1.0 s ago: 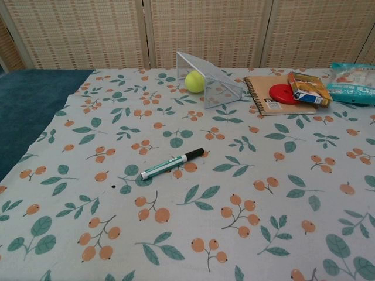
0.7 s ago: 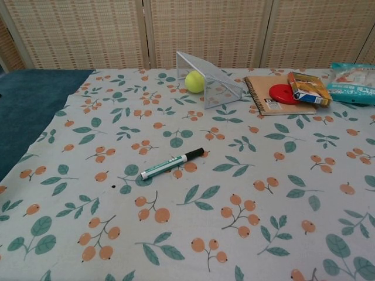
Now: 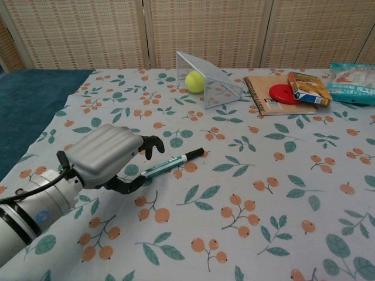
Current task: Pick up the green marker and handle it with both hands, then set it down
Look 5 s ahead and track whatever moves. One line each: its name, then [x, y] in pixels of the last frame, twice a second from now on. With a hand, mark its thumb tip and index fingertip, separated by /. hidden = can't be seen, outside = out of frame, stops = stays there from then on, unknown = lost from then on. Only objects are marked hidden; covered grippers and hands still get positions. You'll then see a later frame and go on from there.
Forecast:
green marker: [166, 166] [166, 166] [165, 167] [166, 163] [173, 152] [191, 159] stops
black marker cap: [195, 154] [195, 154] [193, 161] [196, 157] [207, 142] [228, 150] [230, 154] [232, 153] [232, 154] [231, 154] [232, 151]
left robot hand: [145, 177]/[162, 152] [163, 179]/[177, 159] [154, 176]/[165, 162] [155, 172]/[163, 159] [165, 162]/[171, 147] [180, 169]/[189, 153] [182, 172]/[191, 156] [185, 173]/[193, 156] [183, 172]/[192, 156] stops
right robot hand: outside outside outside outside [347, 167]/[318, 108] [247, 166]/[232, 136] [221, 163]/[217, 146] [223, 162]/[222, 149] [222, 162]/[223, 150] [221, 163]/[222, 150] [222, 160]/[223, 147]

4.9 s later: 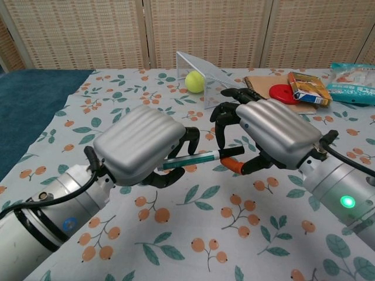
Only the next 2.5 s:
green marker: [193, 159] [193, 159] [203, 164] [213, 169] stops
black marker cap: [231, 152] [235, 150] [248, 148] [264, 165] [244, 161] [238, 159]
left robot hand: [183, 169]/[191, 154] [185, 168]/[193, 154] [174, 153]/[179, 149] [149, 148]/[152, 149] [135, 150]/[161, 112] [10, 148]/[32, 94]
right robot hand: [221, 160]/[221, 148] [225, 158]/[227, 146] [238, 155]/[241, 143] [255, 172]/[256, 161] [265, 180]/[244, 131] outside

